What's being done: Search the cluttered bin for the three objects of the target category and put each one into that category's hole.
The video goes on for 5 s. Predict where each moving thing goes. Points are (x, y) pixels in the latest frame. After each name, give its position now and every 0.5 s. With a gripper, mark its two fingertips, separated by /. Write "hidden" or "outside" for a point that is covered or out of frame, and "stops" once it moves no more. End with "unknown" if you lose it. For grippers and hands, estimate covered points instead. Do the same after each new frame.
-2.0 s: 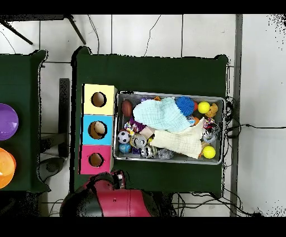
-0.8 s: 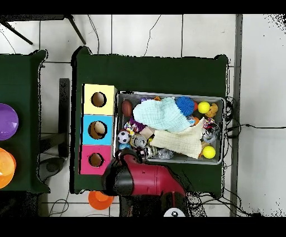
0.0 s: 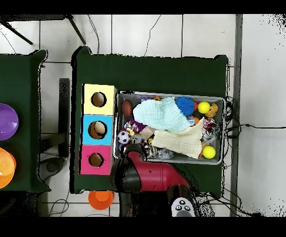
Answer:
gripper: (134, 140)/(143, 138) (132, 134)/(141, 132) (128, 132)/(137, 130) (124, 135)/(132, 133) (123, 141)/(131, 139) (125, 143)/(133, 141) (126, 140)/(134, 138) (126, 139)/(135, 137) (128, 139)/(136, 137) (135, 137)/(143, 136) (141, 136)/(149, 135)

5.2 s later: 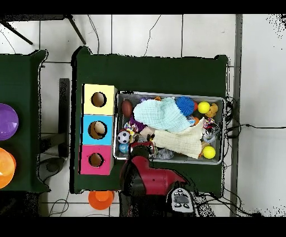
gripper: (140, 136)/(149, 135) (135, 132)/(144, 131) (130, 128)/(138, 127) (127, 132)/(136, 130) (128, 131)/(137, 129) (129, 129)/(137, 128) (129, 124)/(137, 123) (130, 124)/(138, 122) (134, 123)/(134, 123) (134, 124)/(134, 124) (138, 126)/(138, 126)

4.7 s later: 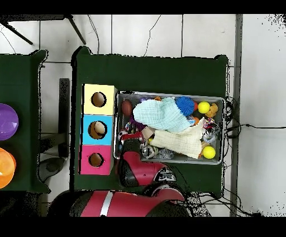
multicolored patterned cloth bundle: (130, 129) (133, 130) (133, 132) (130, 133) (124, 135) (111, 130) (101, 125) (96, 122) (97, 121) (101, 120) (97, 118)
gripper: (134, 124)/(134, 124) (139, 127)/(139, 127) (138, 128)/(138, 128) (134, 129)/(134, 129) (130, 134)/(130, 134) (116, 126)/(116, 126) (105, 118)/(105, 118) (95, 115)/(95, 115) (98, 115)/(98, 115) (103, 114)/(103, 114) (99, 113)/(99, 113)

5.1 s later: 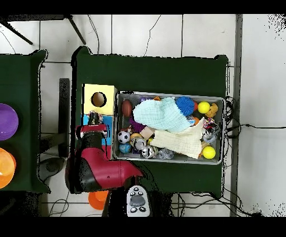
multicolored patterned cloth bundle: (96, 118) (96, 114) (100, 109) (100, 104) (95, 102) stops
gripper: (98, 113)/(98, 113) (96, 109)/(96, 109) (104, 104)/(104, 104) (104, 99)/(104, 99) (97, 97)/(97, 97) (94, 96)/(94, 96) (100, 96)/(100, 96) (104, 97)/(104, 97) (100, 95)/(109, 96) (100, 94)/(110, 94) (102, 100)/(111, 100)

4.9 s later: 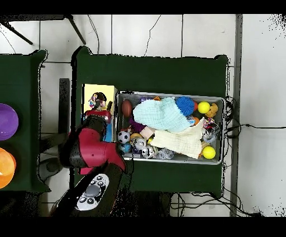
gripper: (102, 101)/(110, 100) (102, 99)/(110, 98) (102, 98)/(110, 97) (103, 97)/(110, 96) (104, 97)/(111, 96) (105, 98)/(112, 97) (108, 99)/(115, 99) (112, 101)/(120, 101) (118, 105)/(127, 105) (118, 109)/(127, 108) (117, 112)/(126, 111)

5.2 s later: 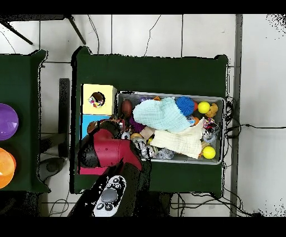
gripper: (117, 114)/(125, 114) (114, 128)/(122, 128) (107, 129)/(115, 128) (98, 120)/(106, 119) (91, 110)/(100, 110) (92, 114)/(101, 113) (93, 113)/(93, 113) (91, 114)/(91, 114) (91, 113)/(91, 113) (92, 113)/(92, 113) (96, 104)/(96, 104)

